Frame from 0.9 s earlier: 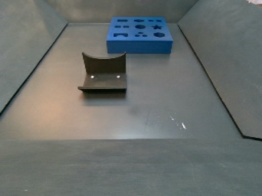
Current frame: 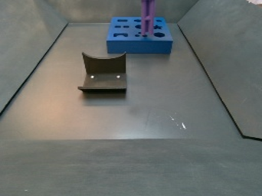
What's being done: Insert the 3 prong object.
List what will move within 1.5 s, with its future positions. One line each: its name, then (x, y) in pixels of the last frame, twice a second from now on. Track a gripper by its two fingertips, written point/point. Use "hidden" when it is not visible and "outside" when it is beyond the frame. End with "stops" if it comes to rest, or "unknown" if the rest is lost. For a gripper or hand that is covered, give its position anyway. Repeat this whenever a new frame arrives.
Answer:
purple three-prong peg: (148, 10) (142, 12) (143, 14) (148, 22)
blue block with shaped holes: (139, 35) (139, 35) (140, 35) (145, 35)
robot gripper: outside outside (133, 1)/(154, 0) (138, 11)/(158, 11)

